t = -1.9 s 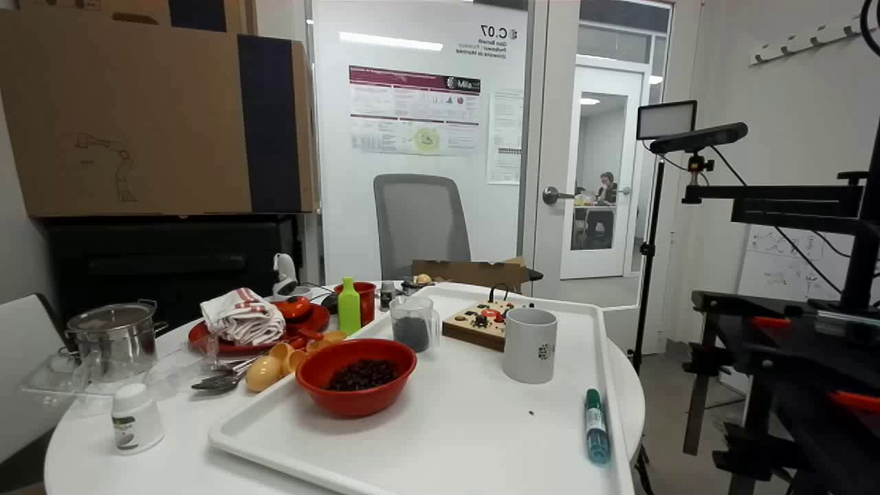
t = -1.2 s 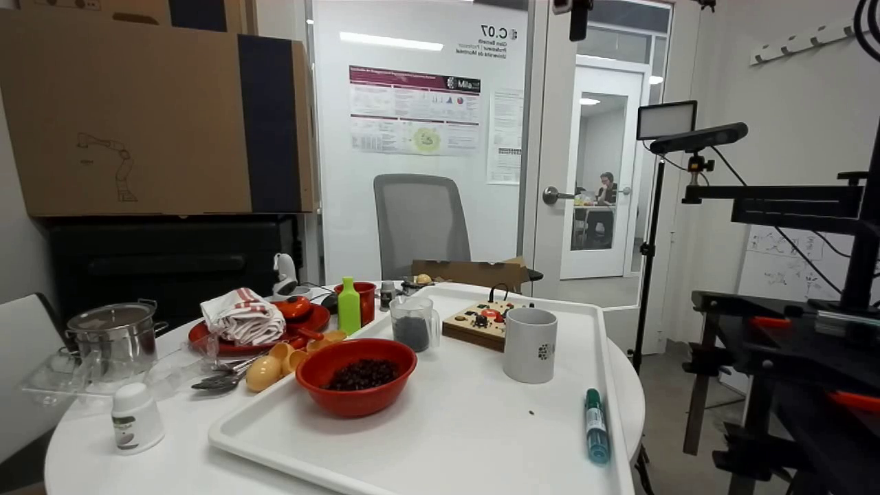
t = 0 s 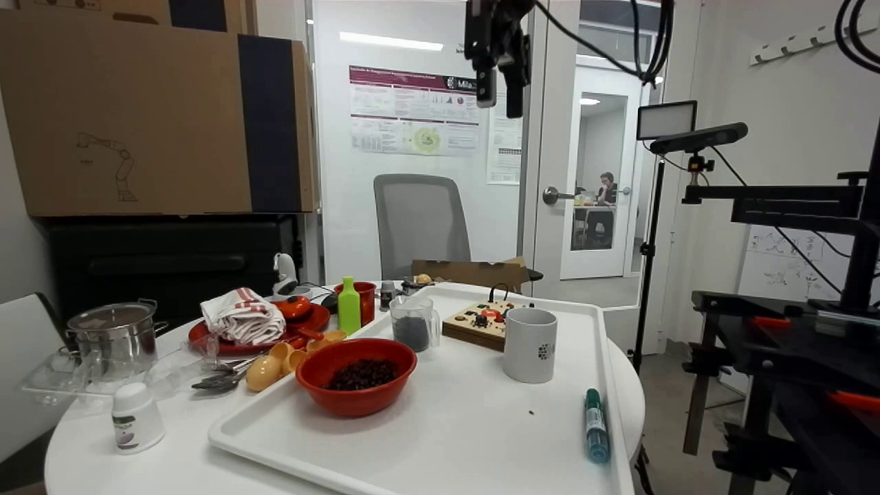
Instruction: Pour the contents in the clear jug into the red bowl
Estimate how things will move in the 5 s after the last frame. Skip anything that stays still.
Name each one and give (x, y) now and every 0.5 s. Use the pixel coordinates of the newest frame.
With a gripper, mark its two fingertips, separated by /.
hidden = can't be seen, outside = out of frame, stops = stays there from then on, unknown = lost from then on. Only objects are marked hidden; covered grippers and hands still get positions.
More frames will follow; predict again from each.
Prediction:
gripper: (512, 118)/(485, 110) (473, 181)/(439, 184) (466, 182)/(430, 185) (465, 230)/(423, 242) (465, 268)/(421, 281) (458, 292)/(417, 304) (456, 294)/(415, 306) (454, 297)/(412, 309) (458, 307)/(418, 321) (455, 309)/(414, 323) (447, 310)/(411, 322)

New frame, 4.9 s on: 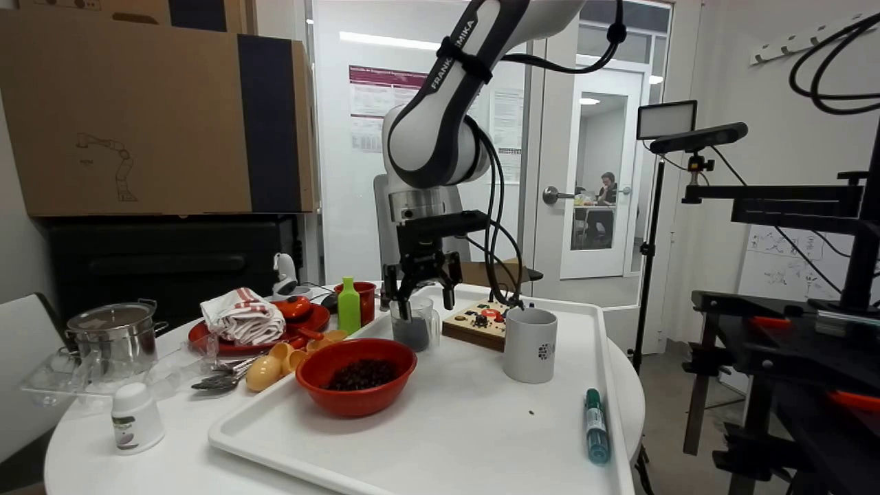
clear measuring jug: (415, 325) (415, 324) (417, 323) (418, 309) (419, 295) (420, 282) (420, 280) (411, 272) (400, 274) (401, 279) (413, 272)
gripper: (449, 309)/(410, 322) (435, 318)/(420, 323) (435, 318)/(422, 322) (427, 303)/(415, 307) (435, 273)/(426, 279) (447, 266)/(442, 273) (449, 267)/(444, 274) (437, 249)/(438, 257) (423, 248)/(430, 256) (418, 248)/(427, 255) (425, 239)/(435, 246)

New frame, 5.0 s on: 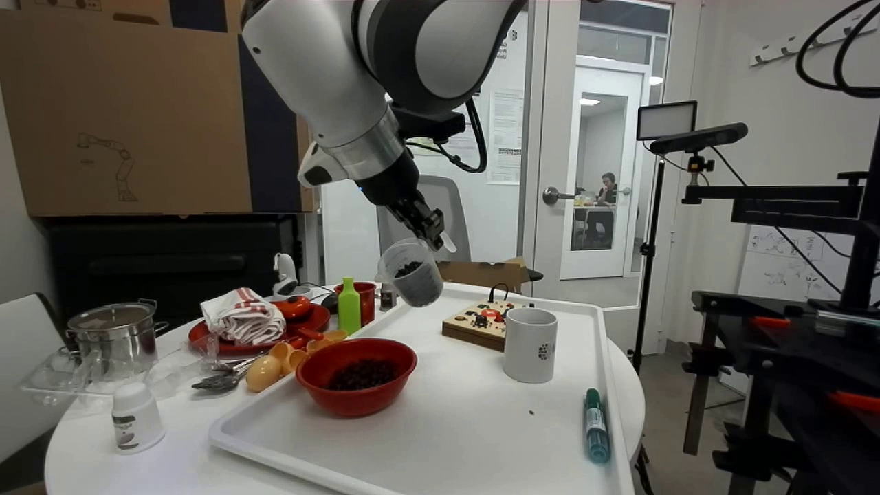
clear measuring jug: (413, 272) (392, 262) (396, 273) (396, 274) (388, 257) hidden hidden hidden hidden (381, 226) (388, 218)
gripper: (425, 239)/(435, 246) (398, 222)/(412, 229) (394, 246)/(409, 251) (396, 234)/(411, 239) (380, 212)/(396, 217) (386, 220)/(402, 224) (384, 209)/(400, 213) (368, 193)/(385, 199) (368, 189)/(384, 194) (386, 188)/(403, 193) (396, 179)/(412, 186)

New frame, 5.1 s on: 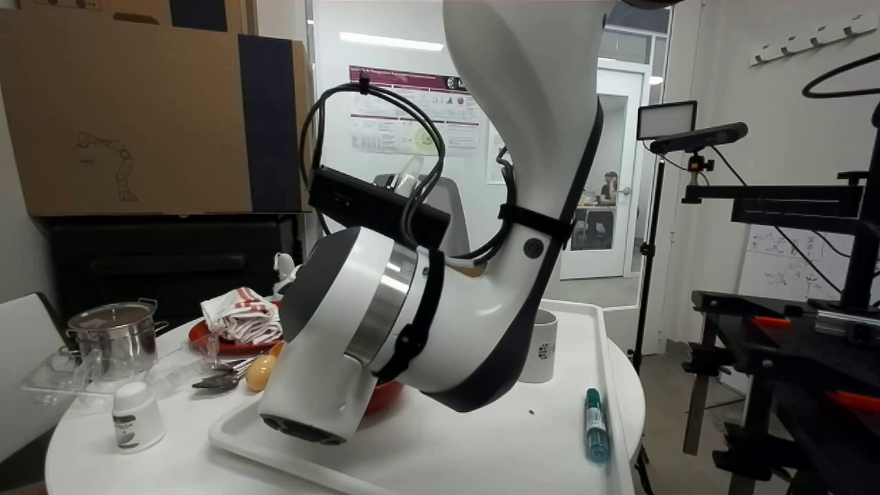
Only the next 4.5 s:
clear measuring jug: (389, 217) hidden hidden (414, 242) (413, 264) (411, 297) (410, 330) (403, 337) stops
red bowl: (356, 377) (356, 377) (356, 377) (356, 377) (355, 377) (354, 378) (352, 378) (343, 382) stops
gripper: (395, 177)/(412, 184) (389, 178)/(405, 186) (399, 185)/(412, 193) (416, 201)/(427, 208) (432, 234)/(443, 242) (418, 262)/(429, 269) (428, 303)/(438, 309) (413, 306)/(425, 314) (399, 288)/(422, 306) (378, 252)/(402, 267)

